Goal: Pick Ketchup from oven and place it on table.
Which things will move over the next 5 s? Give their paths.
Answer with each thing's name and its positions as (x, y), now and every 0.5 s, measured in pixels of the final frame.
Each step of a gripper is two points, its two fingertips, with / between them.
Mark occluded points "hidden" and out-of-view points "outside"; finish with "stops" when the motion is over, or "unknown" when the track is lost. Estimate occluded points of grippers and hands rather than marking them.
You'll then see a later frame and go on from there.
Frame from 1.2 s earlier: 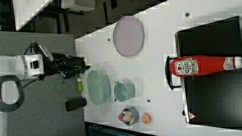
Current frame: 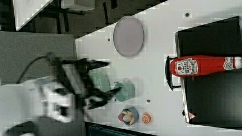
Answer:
red plush ketchup bottle: (205, 65) (205, 65) (205, 65) (206, 66) (208, 66) (199, 66) (143, 63) (117, 63) (130, 68) (144, 72) (149, 72)
black robot gripper: (110, 63)/(122, 88) (151, 59)/(159, 86) (180, 51)/(184, 78) (184, 49)/(187, 74) (187, 51)/(190, 74) (179, 53)/(182, 75) (127, 55)/(134, 74) (105, 59)/(114, 75) (119, 66)/(128, 79) (134, 72)/(141, 82) (127, 66)/(135, 76)

